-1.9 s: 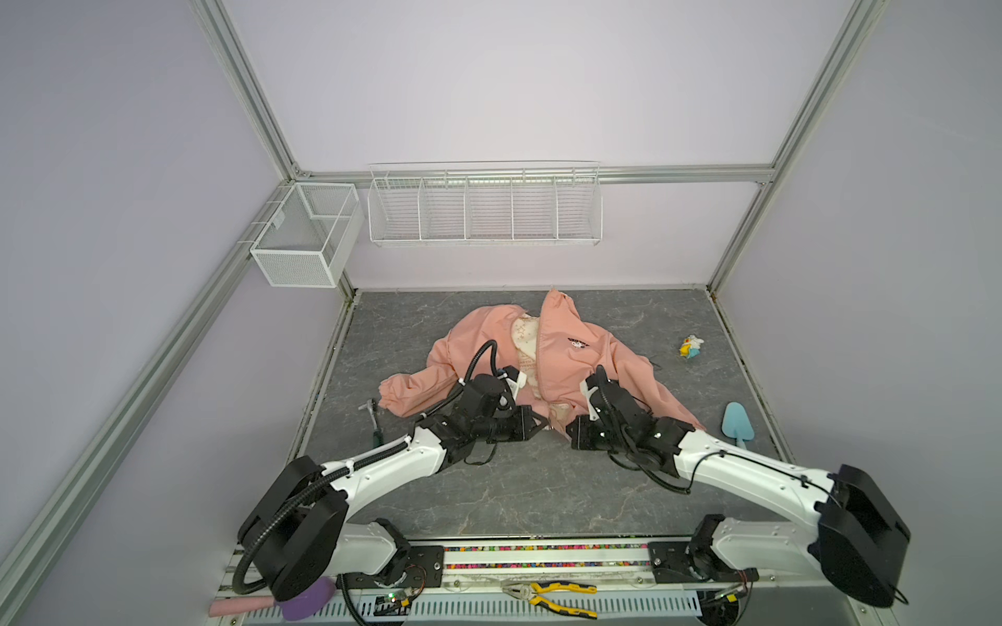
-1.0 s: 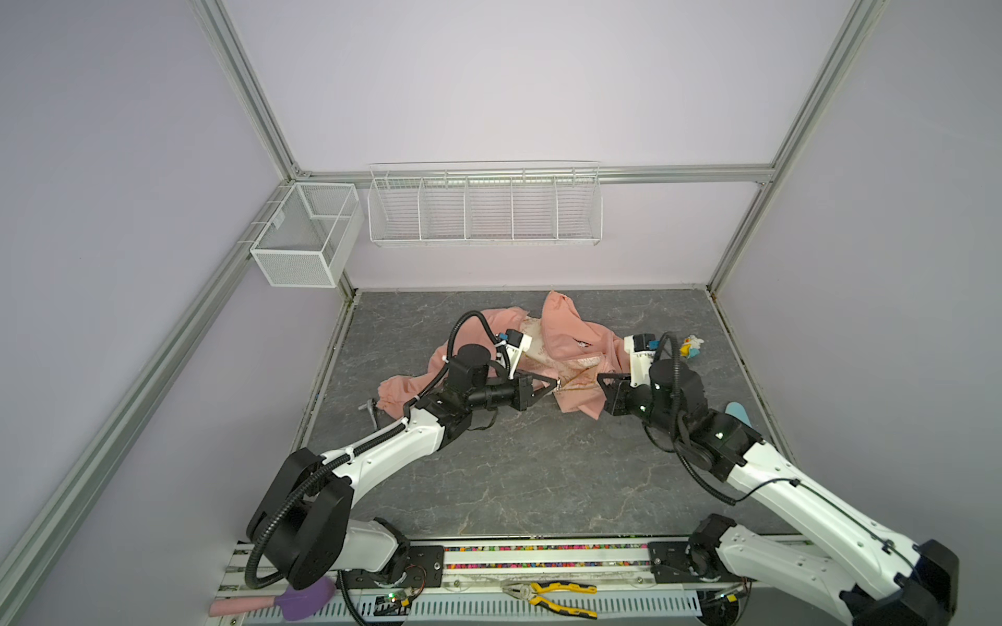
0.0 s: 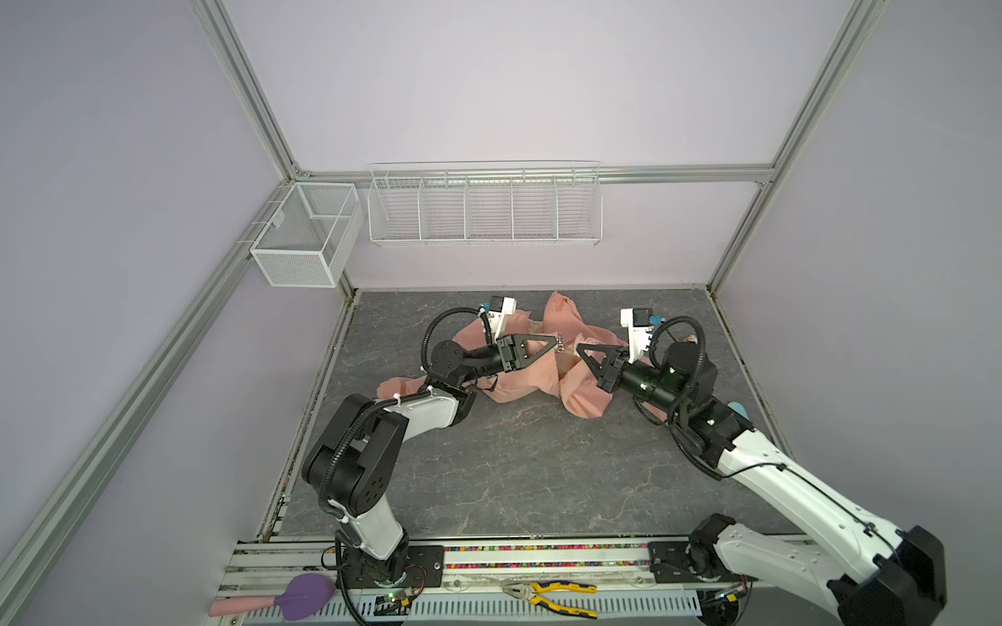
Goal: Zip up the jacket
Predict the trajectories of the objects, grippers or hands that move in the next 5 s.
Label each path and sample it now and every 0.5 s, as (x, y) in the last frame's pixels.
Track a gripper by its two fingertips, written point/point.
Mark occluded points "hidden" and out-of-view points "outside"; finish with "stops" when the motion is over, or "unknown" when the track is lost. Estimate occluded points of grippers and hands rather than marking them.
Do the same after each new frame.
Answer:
right gripper: (576, 346)/(576, 349) (584, 324)/(584, 327) (567, 324)/(567, 327) (559, 327)/(559, 330) stops

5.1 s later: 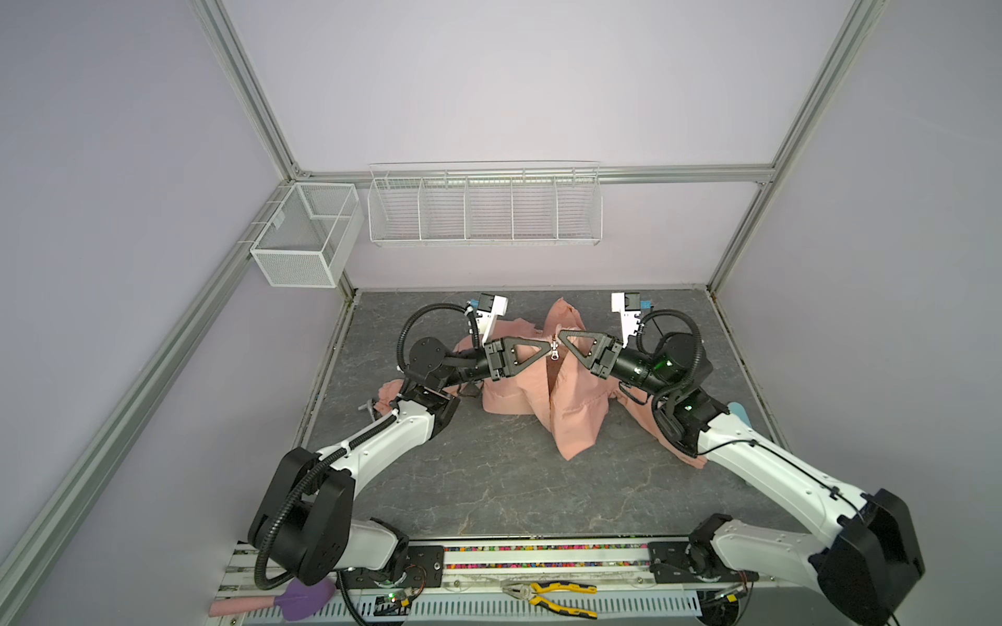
right gripper: (559, 332)/(559, 335) (559, 331)/(559, 334) (559, 331)/(559, 335) (559, 334)/(559, 337) (559, 337)/(559, 340) (557, 338)/(557, 342) (555, 342)/(555, 345) (552, 345)/(552, 348) (547, 347)/(547, 350) stops

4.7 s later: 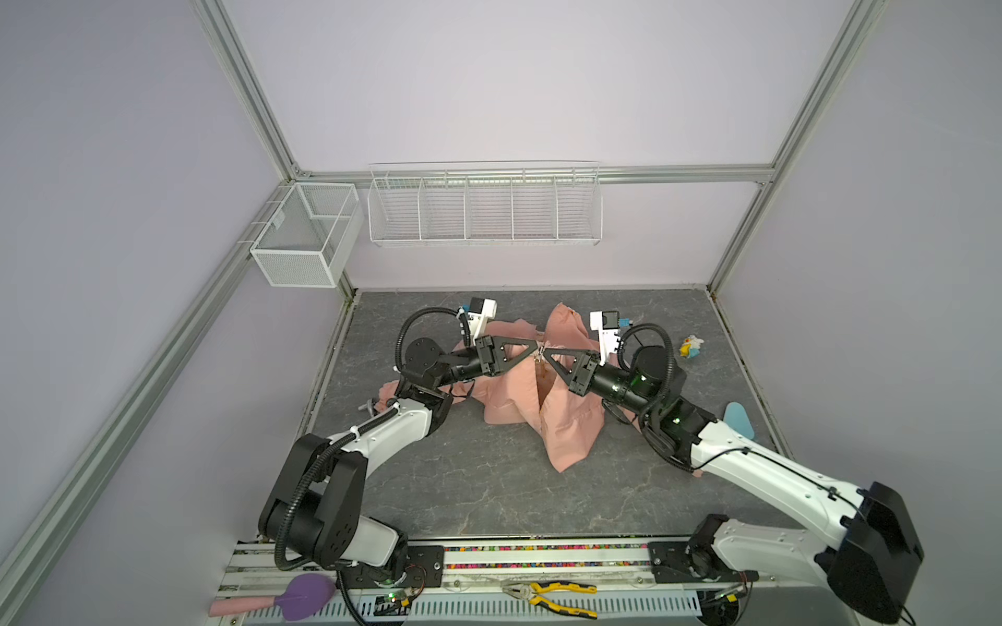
right gripper: (543, 349)/(543, 352) (537, 348)/(537, 351) (534, 349)/(534, 352) (533, 349)/(533, 352) (530, 352)/(530, 355) (529, 354)/(529, 357) (530, 360)/(530, 364) (532, 366)/(532, 370) stops

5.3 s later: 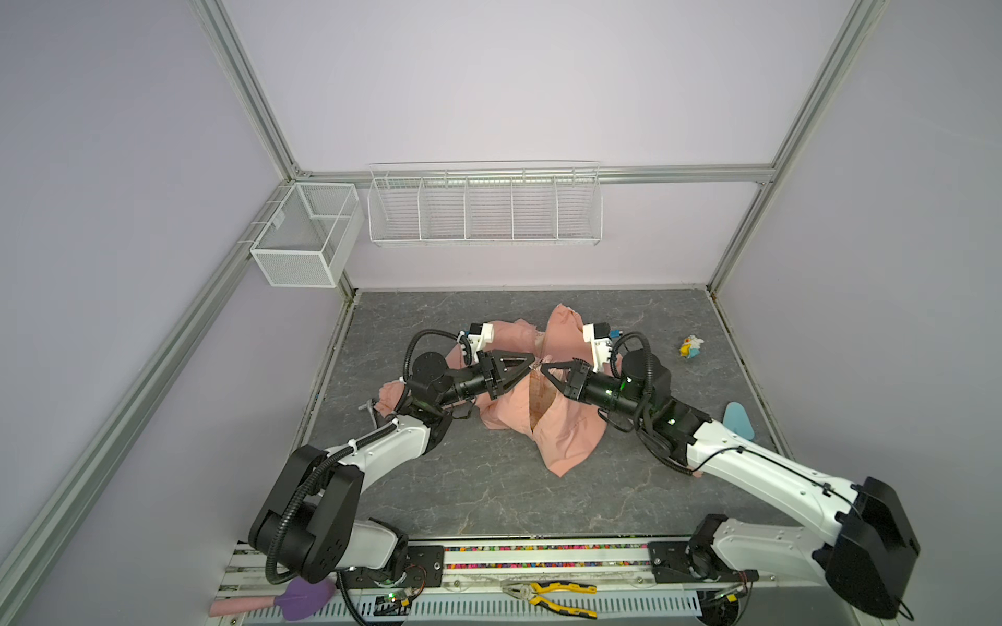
right gripper: (540, 365)/(540, 369) (538, 365)/(538, 369) (535, 366)/(535, 369) (532, 368)/(532, 371) (529, 370)/(529, 373) (523, 368)/(523, 371) (517, 364)/(517, 367) (518, 367)/(518, 370) (523, 373)/(523, 376) stops

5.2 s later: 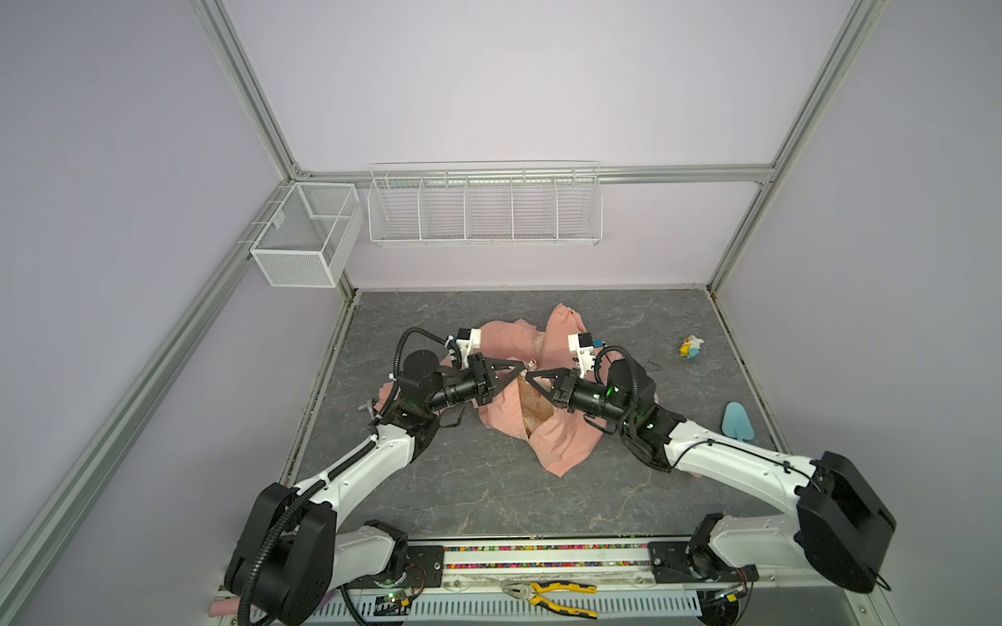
left gripper: (524, 363)/(524, 368) (521, 358)/(521, 363) (517, 352)/(517, 357) (512, 347)/(512, 352) (519, 356)/(519, 360) (526, 365)/(526, 369) (524, 368)/(524, 375) (520, 371)/(520, 380) (528, 374)/(528, 382) (535, 378)/(535, 384) (542, 379)/(542, 384)
right gripper: (524, 372)/(524, 376) (519, 368)/(519, 371) (513, 364)/(513, 367) (506, 363)/(506, 366) (513, 372)/(513, 375) (520, 377)/(520, 380) (528, 381)/(528, 384) (537, 387)/(537, 390) (534, 391)/(534, 394) (531, 396)/(531, 399) (529, 399)/(529, 402)

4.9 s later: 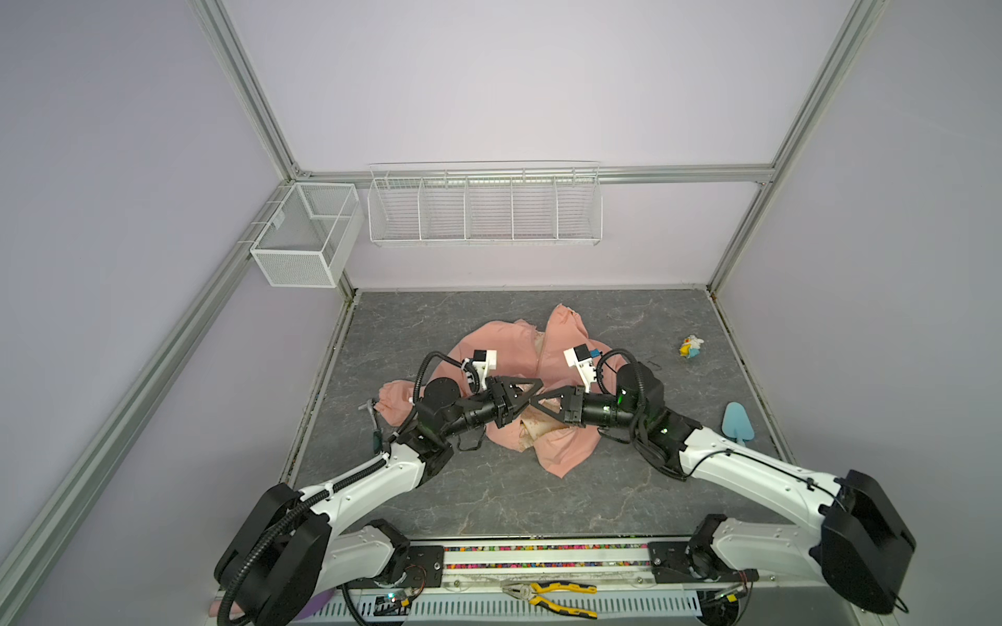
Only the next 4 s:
right gripper: (529, 399)/(529, 402) (530, 399)/(530, 402) (531, 399)/(531, 402) (537, 395)/(537, 398) (554, 381)/(554, 385) (552, 379)/(552, 382) stops

